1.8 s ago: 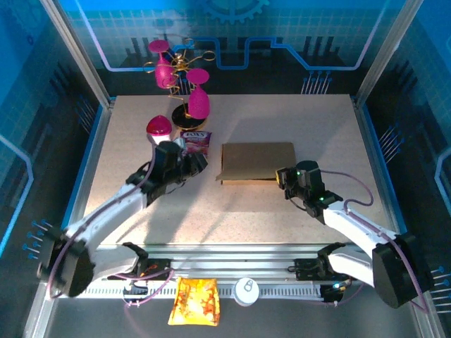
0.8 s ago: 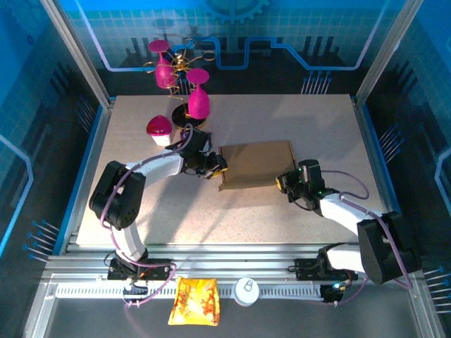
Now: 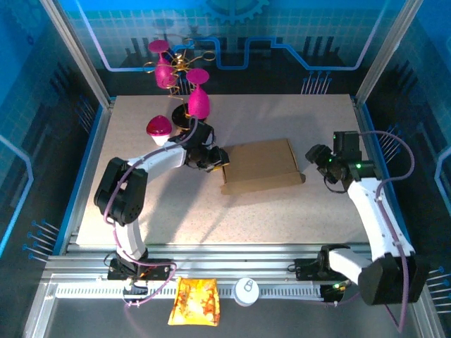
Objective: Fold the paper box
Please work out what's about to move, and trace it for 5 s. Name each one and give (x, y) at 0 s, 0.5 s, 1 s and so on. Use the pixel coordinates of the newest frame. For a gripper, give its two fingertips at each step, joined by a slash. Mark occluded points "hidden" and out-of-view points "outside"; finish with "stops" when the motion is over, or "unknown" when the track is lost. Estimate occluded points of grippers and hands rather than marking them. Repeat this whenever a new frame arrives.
brown cardboard box: (260, 166) (260, 166) (259, 166) (259, 165) (258, 164) (257, 163) (255, 162) (253, 162) (252, 164) (252, 162) (251, 158)
robot's left gripper: (220, 167)/(227, 164) (220, 168)/(225, 166) (219, 168)/(221, 167) (217, 169)/(219, 168) (216, 169)/(219, 167) (209, 156)/(218, 148) (201, 159)/(208, 144) (206, 170)/(212, 153) (211, 170)/(215, 152) (213, 175)/(219, 157) (220, 170)/(223, 150)
robot's right gripper: (311, 156)/(323, 169) (295, 145)/(305, 155) (287, 146)/(295, 157) (286, 147)/(297, 158) (280, 150)/(287, 160) (281, 150)/(285, 159) (281, 153)/(284, 162) (280, 154)/(283, 164) (277, 156)/(280, 166) (277, 155)/(280, 164) (276, 153)/(278, 163)

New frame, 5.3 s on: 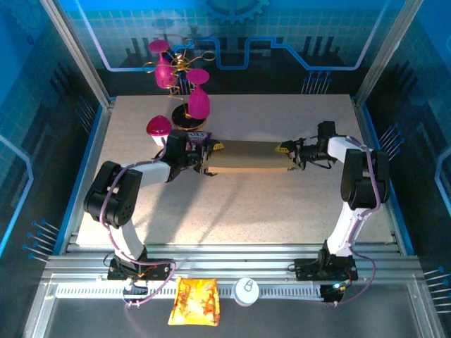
brown cardboard box: (250, 157) (251, 159) (240, 159) (227, 158) (223, 158) stops
robot's left gripper: (222, 166)/(224, 148) (223, 165)/(223, 153) (211, 170)/(210, 157) (198, 173)/(196, 161) (196, 174)/(194, 162) (196, 174)/(195, 162) (196, 174)/(195, 162) (197, 176)/(195, 163) stops
robot's right gripper: (275, 152)/(278, 162) (275, 152)/(279, 167) (288, 134)/(296, 149) (282, 145)/(291, 141) (267, 147)/(274, 139) (265, 142)/(269, 139) (264, 139)/(264, 139) stops

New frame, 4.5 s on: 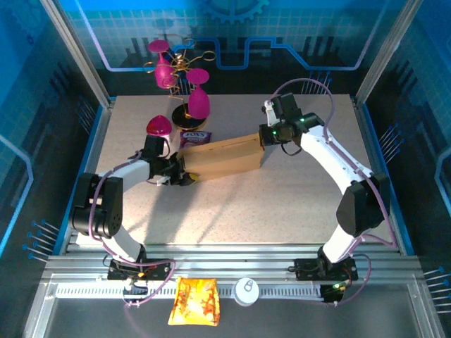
robot's left gripper: (197, 178)/(194, 165) (198, 178)/(195, 164) (184, 175)/(184, 157) (162, 163)/(167, 155) (174, 152)/(185, 151) (174, 152)/(182, 153) (178, 151)/(179, 151) (180, 151)/(181, 151) (182, 154)/(183, 154) (183, 157)/(184, 157) (182, 157)/(182, 157)
robot's right gripper: (262, 138)/(262, 138) (262, 139)/(262, 139) (262, 137)/(262, 137) (261, 136)/(261, 136) (261, 136)/(261, 136) (260, 136)/(260, 135) (260, 136)/(260, 136) (260, 137)/(260, 137) (260, 136)/(260, 136) (260, 139)/(261, 139) (255, 147)/(267, 145)

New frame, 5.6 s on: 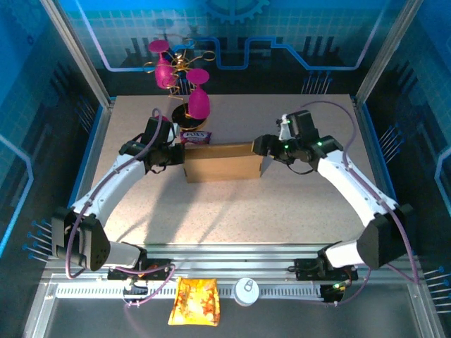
brown cardboard box: (223, 162) (223, 162) (223, 162) (223, 161) (223, 161) (222, 161) (223, 161) (223, 159) (226, 160) (228, 173) (225, 189)
robot's left gripper: (182, 156)/(182, 156) (182, 156)/(182, 156) (182, 156)/(182, 156) (181, 156)/(184, 156) (178, 160)/(190, 156) (181, 164)/(184, 151) (185, 163)/(186, 156) (186, 161)/(186, 156) (189, 162)/(189, 158) (189, 182)/(191, 172) (176, 197)/(179, 186)
robot's right gripper: (255, 149)/(270, 155) (262, 139)/(266, 163) (259, 140)/(259, 161) (258, 144)/(258, 157) (258, 147)/(258, 158) (258, 148)/(258, 158) (258, 149)/(258, 157) (259, 150)/(259, 155) (263, 153)/(264, 157) (275, 162)/(280, 174) (295, 174)/(309, 191)

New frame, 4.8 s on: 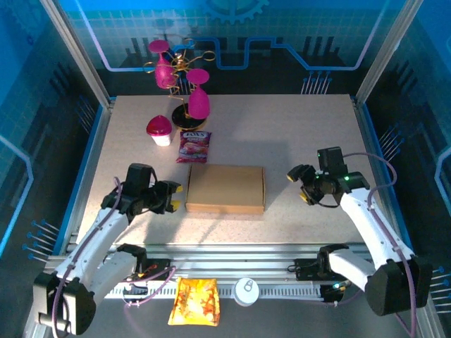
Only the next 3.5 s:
robot's left gripper: (179, 202)/(181, 191) (166, 171)/(174, 148) (129, 173)/(146, 152) (115, 184)/(141, 174) (134, 172)/(159, 168) (146, 159)/(170, 158) (143, 156)/(166, 155) (143, 158)/(166, 156)
robot's right gripper: (290, 178)/(300, 193) (299, 148)/(320, 164) (317, 165)/(342, 175) (295, 172)/(320, 167) (290, 161)/(314, 154) (288, 164)/(312, 159) (294, 154)/(319, 152) (294, 155)/(319, 153)

